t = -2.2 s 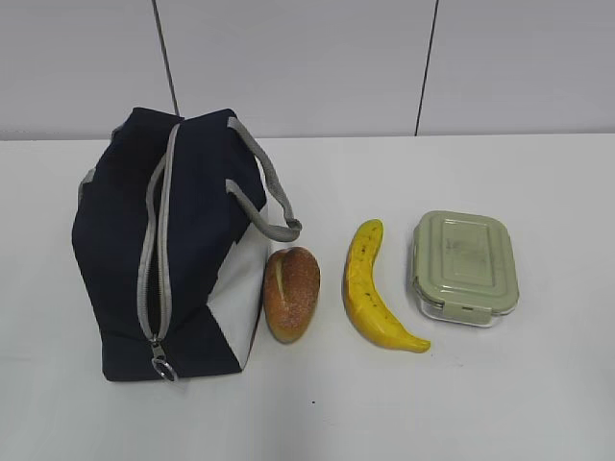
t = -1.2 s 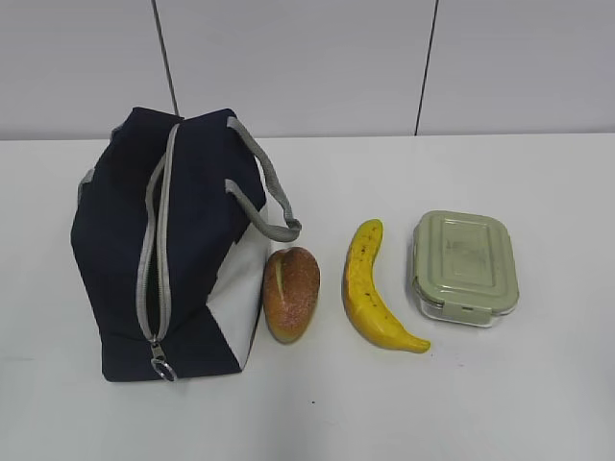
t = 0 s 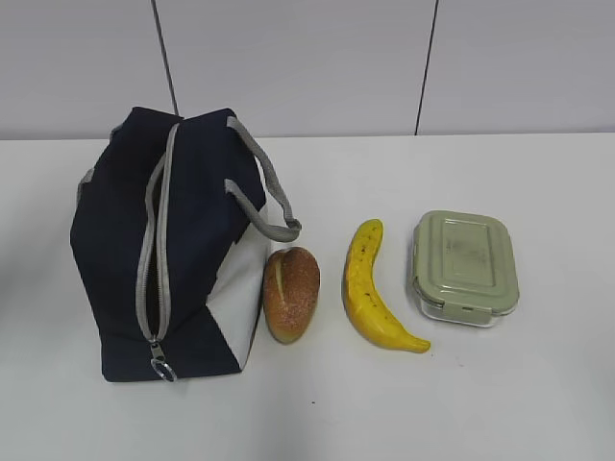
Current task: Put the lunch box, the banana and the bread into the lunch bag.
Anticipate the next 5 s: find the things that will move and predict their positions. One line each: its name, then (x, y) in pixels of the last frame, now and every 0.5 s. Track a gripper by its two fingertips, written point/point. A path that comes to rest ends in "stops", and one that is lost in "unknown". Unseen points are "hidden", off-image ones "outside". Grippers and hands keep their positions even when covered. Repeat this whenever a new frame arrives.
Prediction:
robot's left gripper: outside (31, 138)/(72, 122) (92, 175)/(131, 162) (117, 165)/(122, 163) (130, 155)/(131, 155) stops
robot's right gripper: outside outside outside outside outside outside outside (553, 310)/(606, 318) (531, 242)/(566, 262) (517, 250)/(550, 268) (496, 255)/(534, 281)

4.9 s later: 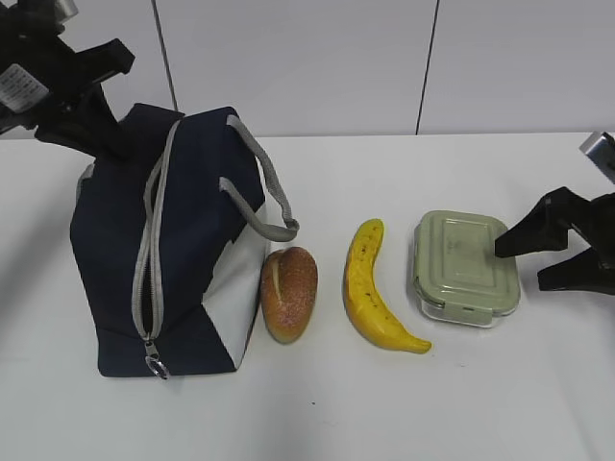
navy lunch bag: (170, 242) (170, 242) (170, 242) (170, 242) (180, 235) (188, 230) (194, 230) (197, 231) stops
green-lidded lunch box: (465, 268) (465, 268) (464, 267) (449, 253) (386, 149) (280, 91) (240, 146) (238, 183) (224, 180) (209, 178) (201, 220)
brown bread roll: (289, 294) (289, 294) (289, 294) (289, 294) (292, 294) (295, 295) (302, 294) (305, 294) stops
robot's left gripper: (128, 157)/(130, 156) (128, 157)/(130, 156) (128, 157)/(130, 156) (128, 157)/(130, 156) (149, 142)/(149, 142) (157, 135)/(157, 135) stops
robot's right gripper: (499, 257)/(537, 283) (482, 258)/(512, 284) (470, 266)/(494, 293) (468, 255)/(481, 275) (414, 150)/(425, 171) (301, 59)/(315, 90) (259, 137)/(278, 162) (264, 178)/(287, 198) (237, 159)/(260, 182) (210, 173)/(233, 196) (210, 229)/(233, 249)

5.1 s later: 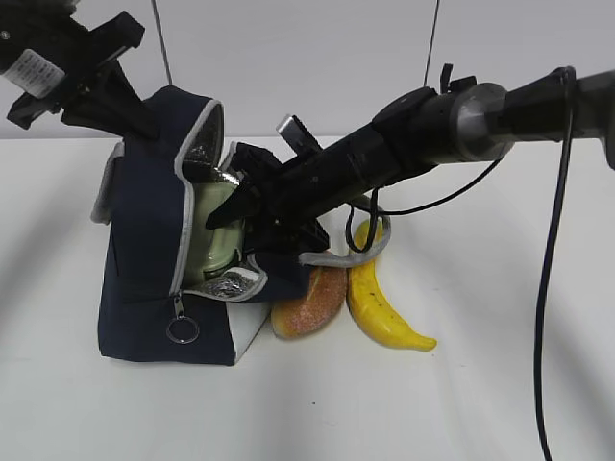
green-lidded lunch box: (199, 230) (203, 237) (201, 242) (201, 248) (199, 250) stops
robot's left gripper: (157, 134)/(157, 134) (157, 135)/(157, 135) (157, 135)/(157, 135) (155, 138)/(155, 138) (150, 143)/(150, 143) stops
robot's right gripper: (211, 229)/(234, 248) (218, 236)/(243, 253) (211, 234)/(244, 256) (206, 202)/(234, 222) (279, 147)/(314, 154) (383, 216)/(422, 212) (375, 276)/(413, 272) (350, 269)/(399, 267) (344, 263)/(391, 263) (352, 259)/(399, 260) (345, 260)/(391, 263)

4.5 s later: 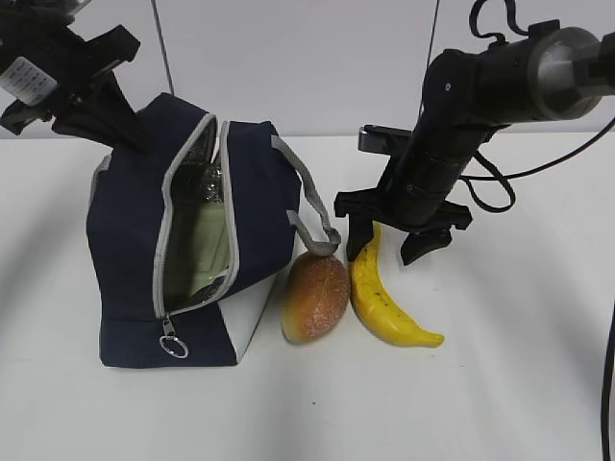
yellow banana: (381, 291) (381, 291) (385, 293) (419, 262) (411, 183) (254, 166) (198, 174) (191, 177) (192, 182) (232, 219) (202, 195)
robot's right gripper: (351, 258)/(398, 259) (344, 262)/(390, 264) (345, 277)/(380, 279) (369, 268)/(394, 265) (378, 164)/(404, 161) (200, 113)/(227, 130) (164, 131)/(190, 154) (157, 110)/(181, 135) (166, 138)/(189, 160) (200, 183)/(225, 197) (174, 147)/(197, 167)

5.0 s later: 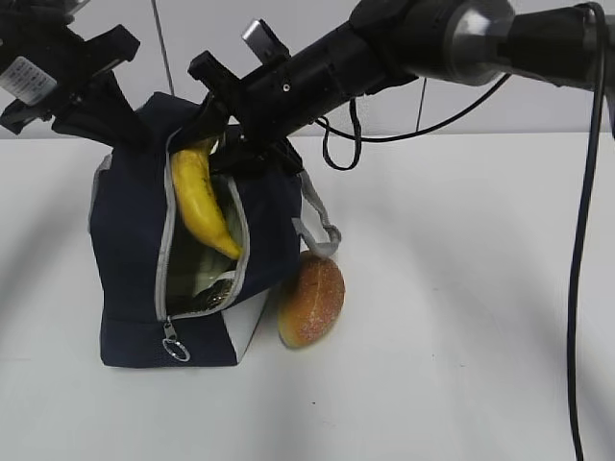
yellow banana: (202, 195) (194, 196) (187, 197) stops
brown bread roll: (311, 299) (311, 299) (311, 299) (311, 299) (311, 299) (311, 299) (311, 299) (311, 299) (312, 302) (364, 284) (405, 257)
robot's right gripper: (174, 147)/(197, 167) (154, 141)/(194, 179) (213, 137)/(261, 153) (294, 154)/(347, 162) (378, 284)/(433, 286) (335, 287)/(394, 297) (297, 296)/(351, 313) (286, 299)/(337, 315) (295, 303)/(329, 313) (356, 286)/(387, 296) (410, 265)/(442, 268)

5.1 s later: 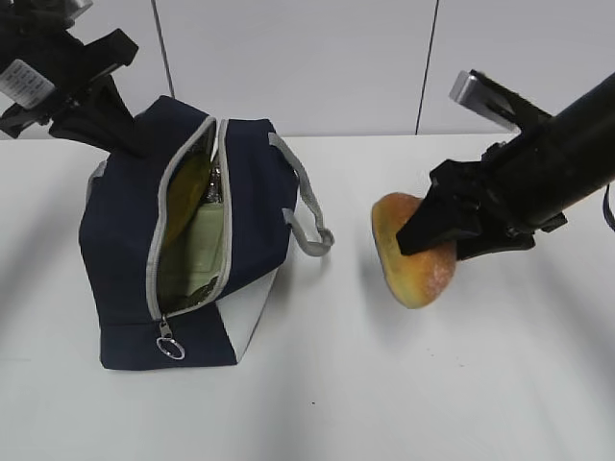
navy lunch bag: (185, 235) (186, 235) (187, 235) (188, 235) (188, 235) (188, 235) (188, 235) (201, 232) (257, 220) (321, 201) (318, 206)
yellow banana: (184, 200) (184, 200) (184, 200) (185, 200) (185, 200) (185, 199) (185, 198) (202, 197) (264, 189) (317, 168) hidden
brown bread roll: (414, 250) (293, 139) (260, 173) (228, 208) (196, 243) (196, 243) (197, 243) (212, 240) (250, 233) hidden (323, 223)
robot's left gripper: (146, 152)/(146, 152) (147, 151)/(147, 151) (147, 151)/(147, 151) (148, 151)/(148, 151) (148, 151)/(148, 151) (148, 151)/(148, 151) (148, 150)/(148, 150) (152, 147)/(152, 147) (255, 138)/(255, 138) (287, 108)/(287, 108) (296, 129)/(296, 129)
robot's right gripper: (404, 247)/(437, 253) (284, 130)/(310, 160) (215, 145)/(241, 171) (192, 172)/(229, 209) (212, 119)/(240, 162) (275, 145)/(307, 171) (262, 199)/(298, 215) (272, 211)/(273, 211) (326, 157)/(327, 157) (371, 153)/(372, 153) (374, 154)/(375, 154)

